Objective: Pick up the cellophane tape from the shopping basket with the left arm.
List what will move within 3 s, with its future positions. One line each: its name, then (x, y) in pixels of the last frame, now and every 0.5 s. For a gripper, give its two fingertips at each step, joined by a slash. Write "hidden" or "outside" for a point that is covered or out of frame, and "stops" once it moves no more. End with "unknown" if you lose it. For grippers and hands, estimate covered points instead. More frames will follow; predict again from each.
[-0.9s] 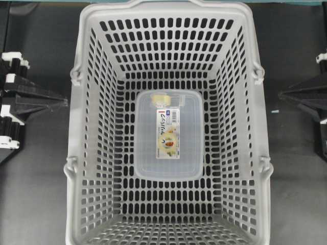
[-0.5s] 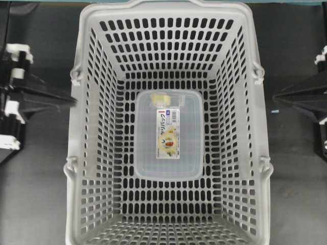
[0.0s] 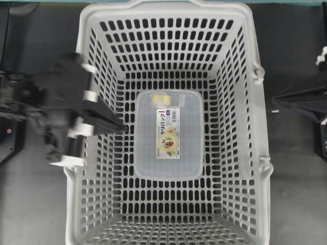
left gripper: (126, 127)/(126, 131) (143, 100)/(134, 151) (157, 104)/(154, 152) (169, 106)/(169, 153) (170, 106)/(171, 152) (171, 105)/(172, 151) (172, 104)/(173, 150)
right gripper: (272, 97)/(272, 101) (271, 85)/(272, 112) stops

